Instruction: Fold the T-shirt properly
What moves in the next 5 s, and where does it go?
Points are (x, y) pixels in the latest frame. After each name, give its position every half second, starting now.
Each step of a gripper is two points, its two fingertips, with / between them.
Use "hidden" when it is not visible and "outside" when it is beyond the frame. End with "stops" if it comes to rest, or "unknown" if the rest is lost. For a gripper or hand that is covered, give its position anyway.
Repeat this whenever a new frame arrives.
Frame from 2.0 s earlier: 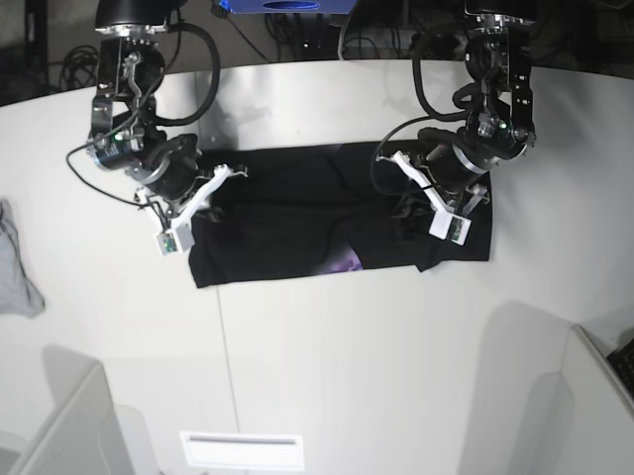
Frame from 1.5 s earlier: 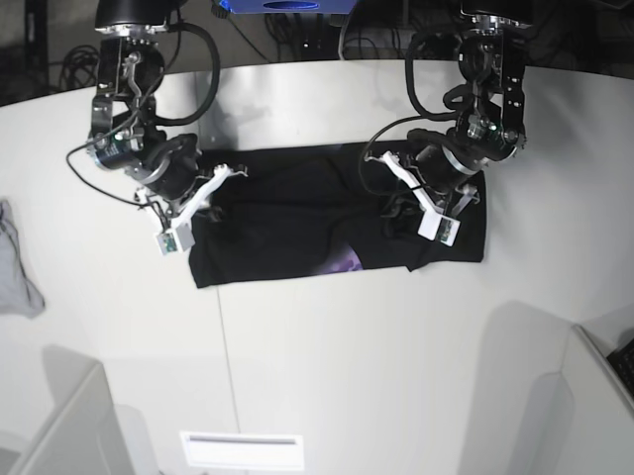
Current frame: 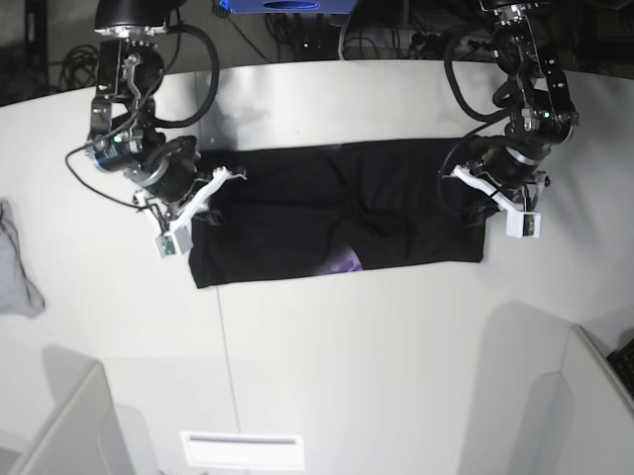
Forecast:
black printed T-shirt: (335, 210) (335, 210) (335, 210) (335, 210) (335, 210) (336, 210) (337, 210) (341, 211) (367, 211) (386, 209) (403, 207)
robot's left gripper: (462, 223)/(462, 223) (395, 252)/(395, 252) (387, 271)/(387, 271) (566, 181)/(566, 181) (557, 165)/(557, 165) (541, 169)/(541, 169) (520, 175)/(520, 175) (485, 187)/(485, 187) (472, 187)/(472, 187) stops
robot's right gripper: (226, 227)/(226, 227) (226, 232)/(226, 232) (188, 240)/(188, 240) (195, 253)/(172, 241) (208, 246)/(182, 235) (232, 237)/(208, 228) (230, 232)/(216, 227) (232, 240)/(229, 239) (292, 252)/(289, 252) (343, 252)/(339, 252) (408, 240)/(404, 241)

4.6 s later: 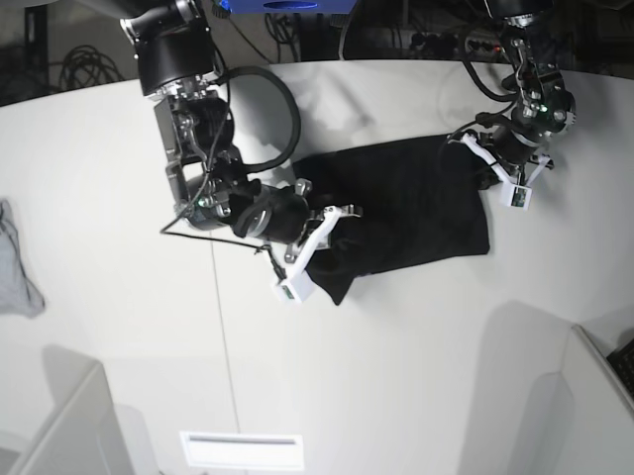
black printed T-shirt: (389, 209) (405, 207) (412, 205) stops
robot's left gripper: (473, 187)/(473, 187) (473, 187)/(473, 187) (473, 187)/(472, 187) (473, 187)/(472, 187) (472, 183)/(472, 183) (507, 170)/(507, 170) (566, 134)/(566, 134) (572, 132)/(571, 132) (572, 131)/(572, 131) (575, 136)/(575, 136) (577, 133)/(577, 133)
robot's right gripper: (358, 249)/(354, 249) (415, 239)/(411, 239) (435, 221)/(431, 222) (432, 209)/(429, 210) (440, 212)/(436, 213) (444, 216)/(430, 219) (456, 217)/(423, 225) (480, 216)/(449, 231) (482, 257)/(473, 264) (395, 241)/(394, 242) (444, 252)/(444, 253)

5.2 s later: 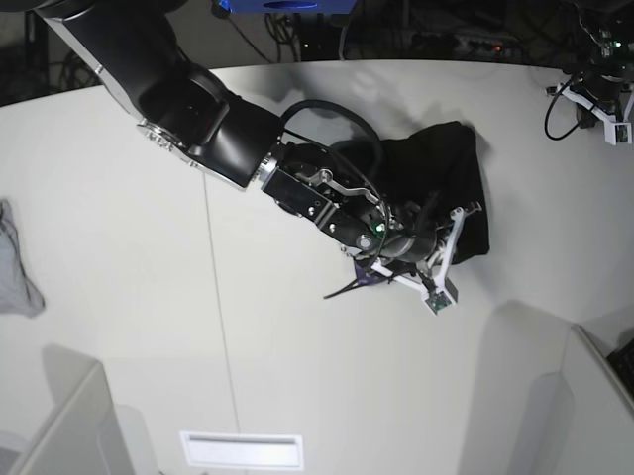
black printed T-shirt: (414, 203) (414, 204) (414, 204) (414, 204) (414, 204) (403, 194) (386, 177) (369, 166) (355, 161) (345, 164) (336, 160)
robot's left gripper: (581, 129)/(580, 129) (581, 134)/(581, 134) (557, 170)/(541, 171) (515, 206)/(474, 215) (490, 201)/(451, 215) (471, 201)/(467, 201) (436, 203)/(432, 201) (403, 216)/(401, 211) (369, 223)/(368, 218) (331, 222)/(331, 217) (318, 219)/(318, 214)
robot's right gripper: (453, 263)/(452, 263) (436, 270)/(435, 270) (342, 249)/(341, 249) (268, 235)/(267, 235) (262, 236)/(261, 236) (242, 234)/(241, 233) (195, 208)/(194, 208) (177, 186)/(177, 186) (186, 177)/(186, 177) (187, 179)/(186, 179) (166, 178)/(165, 177)

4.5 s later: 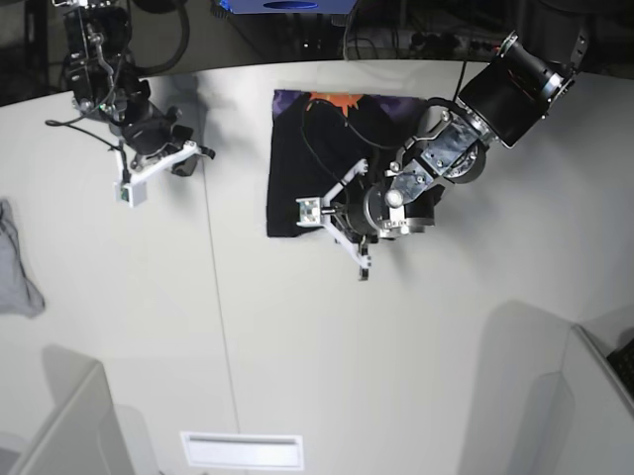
robot's left gripper: (331, 222)/(331, 217) (318, 219)/(318, 214) (325, 216)/(325, 210) (326, 237)/(326, 215) (323, 331)/(311, 287) (420, 284)/(420, 284) (460, 183)/(460, 183) (439, 49)/(439, 49) outside (414, 5)/(414, 5) (410, 30)/(410, 30)
robot's right gripper: (187, 179)/(186, 179) (166, 178)/(165, 177) (165, 182)/(165, 182) (167, 175)/(167, 175) (166, 177)/(166, 177) (149, 156)/(148, 156) (142, 93)/(141, 93) outside outside outside outside

